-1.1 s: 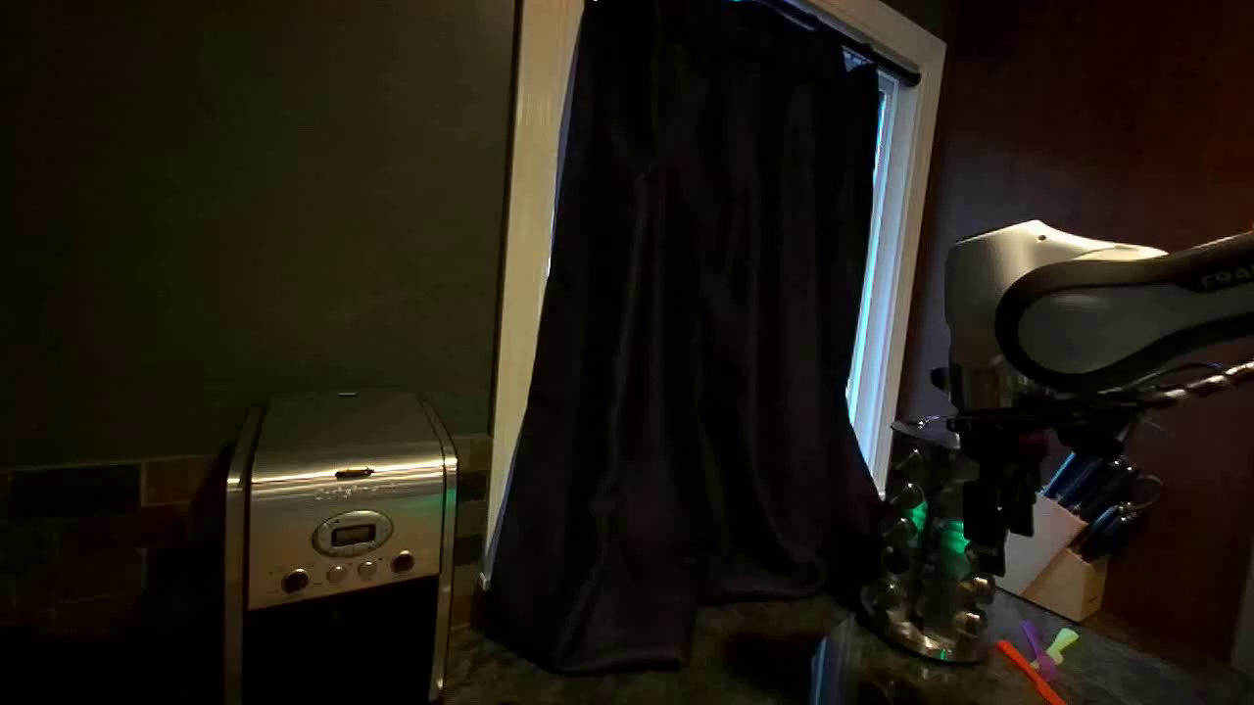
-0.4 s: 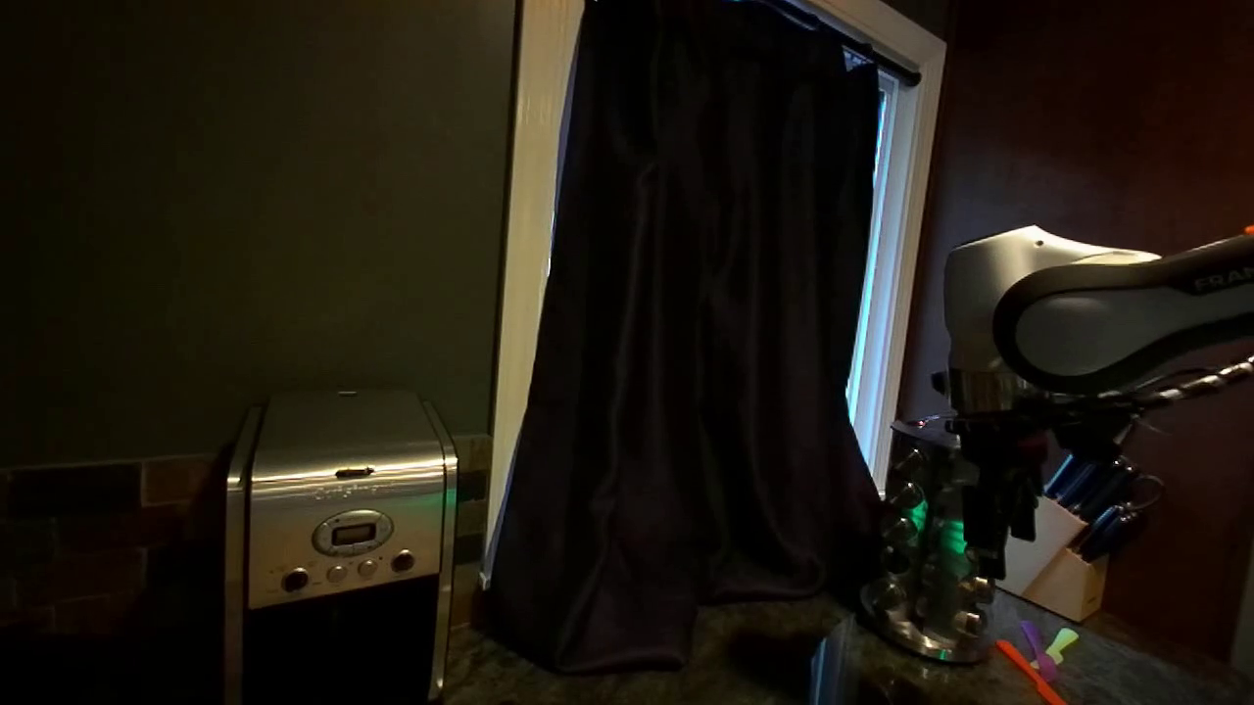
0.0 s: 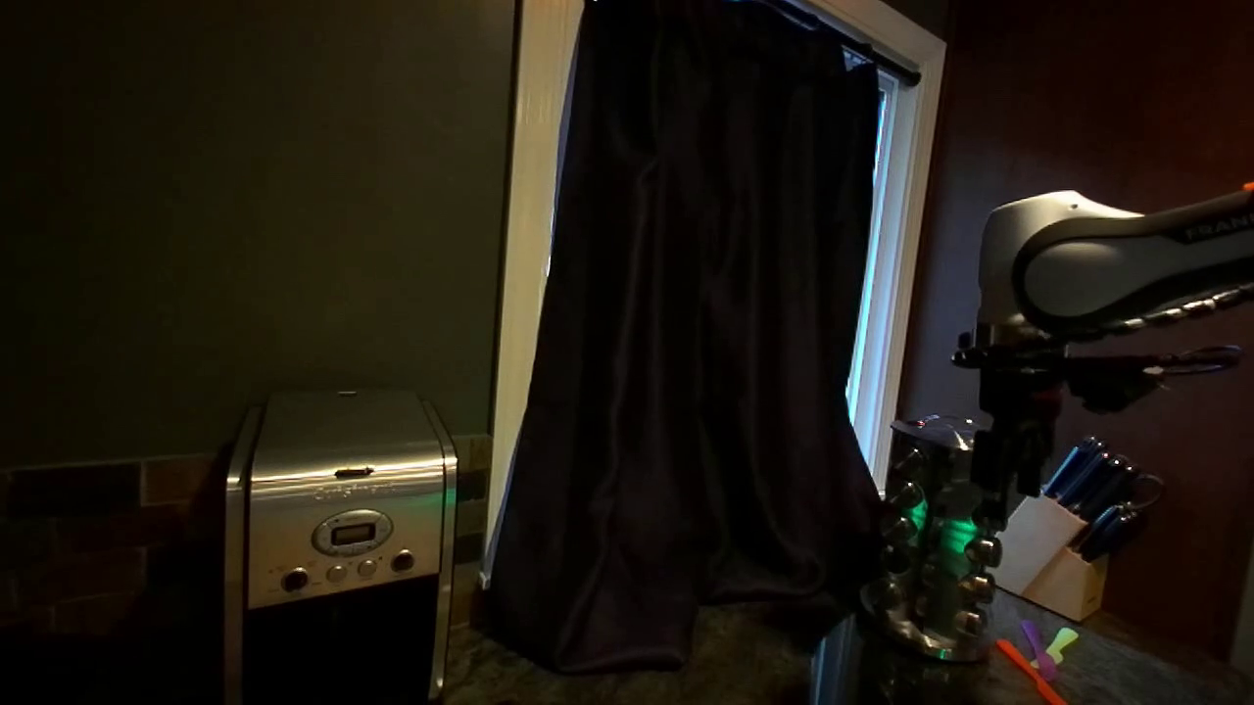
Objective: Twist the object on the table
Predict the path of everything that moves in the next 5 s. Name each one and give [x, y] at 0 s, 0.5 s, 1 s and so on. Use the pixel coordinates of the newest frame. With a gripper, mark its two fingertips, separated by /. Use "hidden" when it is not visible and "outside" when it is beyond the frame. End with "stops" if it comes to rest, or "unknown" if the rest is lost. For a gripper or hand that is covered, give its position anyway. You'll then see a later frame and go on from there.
gripper: [1026, 495]/[996, 518] [1035, 440]/[1024, 463] [1010, 419]/[1018, 439] [982, 407]/[992, 421] [980, 408]/[990, 421] [981, 409]/[984, 419] [974, 412]/[975, 420] [965, 423]/[963, 427] stops

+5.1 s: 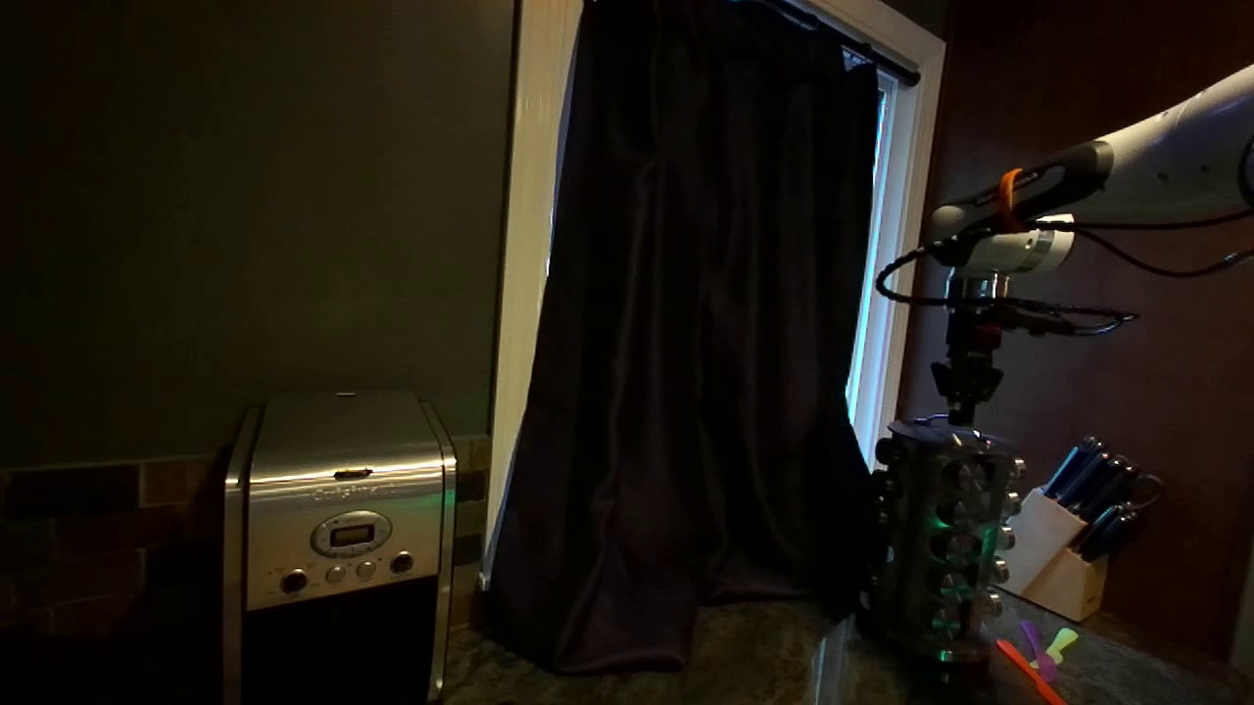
gripper: [965, 426]/[958, 425] [963, 426]/[953, 424] [959, 426]/[948, 423] [964, 425]/[936, 417] [986, 411]/[926, 400] [973, 389]/[913, 384] [981, 417]/[919, 421] [977, 423]/[912, 430] stops

